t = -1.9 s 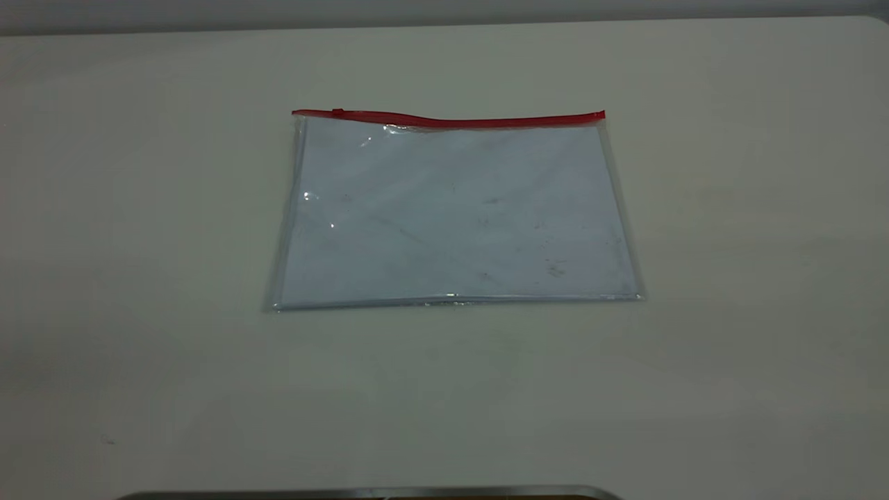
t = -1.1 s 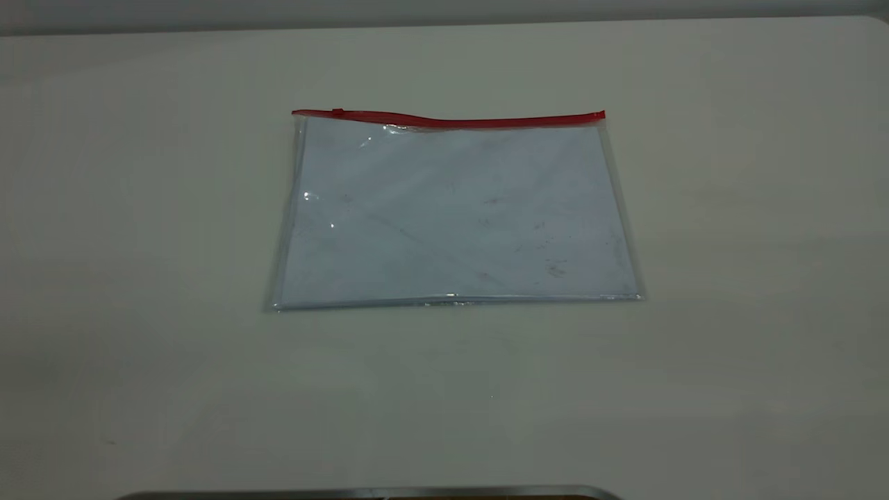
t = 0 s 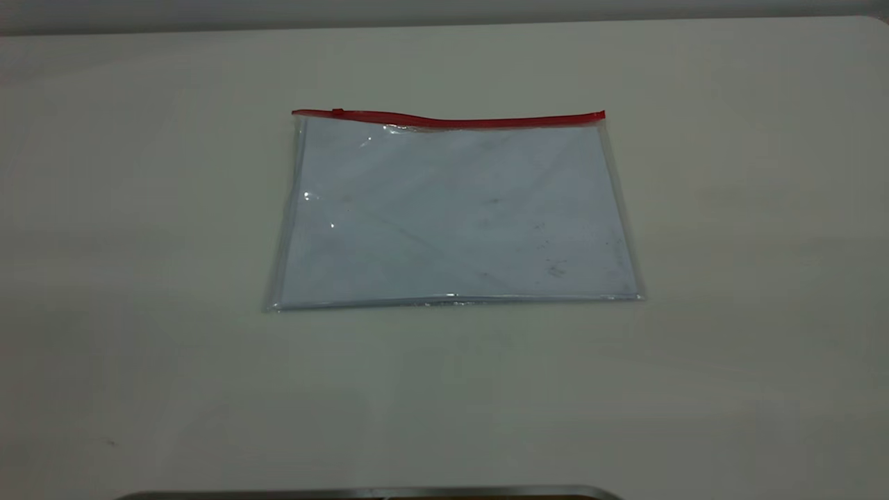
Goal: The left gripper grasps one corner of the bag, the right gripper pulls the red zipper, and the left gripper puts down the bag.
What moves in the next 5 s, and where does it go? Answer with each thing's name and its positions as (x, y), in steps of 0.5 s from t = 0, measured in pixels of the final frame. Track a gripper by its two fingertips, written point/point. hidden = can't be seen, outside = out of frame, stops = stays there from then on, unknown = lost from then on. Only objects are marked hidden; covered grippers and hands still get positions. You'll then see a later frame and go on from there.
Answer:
clear plastic bag with red zipper: (456, 210) (456, 210) (456, 210) (456, 210) (456, 210) (456, 210) (456, 209) (453, 220) (426, 225) (421, 226) (444, 229)
robot's left gripper: outside outside outside/(66, 16) (176, 47)/(222, 34) (252, 117)/(289, 112) (282, 134)/(316, 126) (311, 152)/(337, 142) (346, 133)/(347, 134) (336, 109)/(335, 111) (375, 83)/(372, 87) (405, 87)/(402, 91)
robot's right gripper: outside outside outside outside outside outside outside outside (782, 33)/(836, 19) (575, 56)/(611, 35) (476, 69)/(508, 47)

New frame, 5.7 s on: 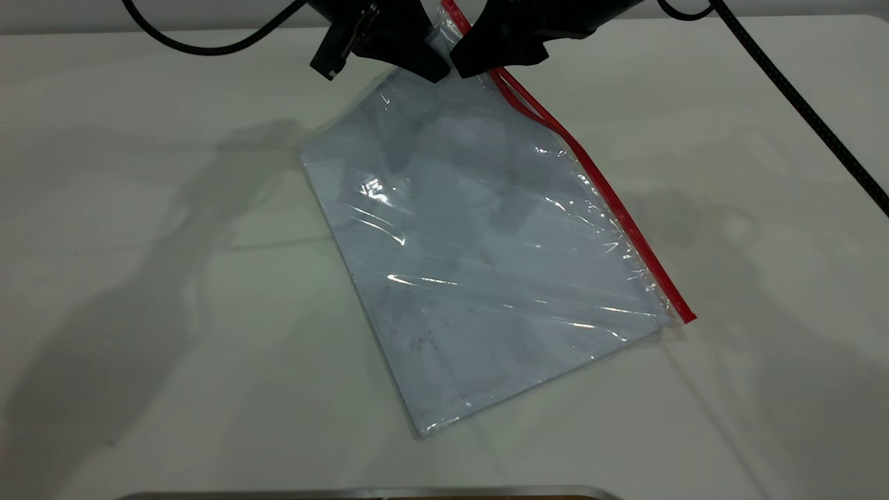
clear plastic bag with red zipper: (478, 233) (478, 233) (476, 230) (472, 225) (461, 201) (462, 181) (466, 184) (457, 203) (445, 223) stops
robot's left gripper: (451, 69)/(449, 73) (451, 69)/(449, 74) (451, 71)/(449, 75) (459, 59)/(457, 63) (432, 32)/(431, 35) (395, 13)/(394, 16) (386, 26)/(385, 29) (376, 26)/(373, 35) (349, 1)/(357, 22) outside outside
robot's right gripper: (459, 60)/(491, 41) (470, 52)/(480, 46) (481, 62)/(483, 61) (519, 98)/(521, 96) (554, 113)/(556, 111) (617, 156)/(619, 154) (700, 209)/(703, 208) (690, 207)/(711, 195) (656, 147)/(693, 121) outside outside

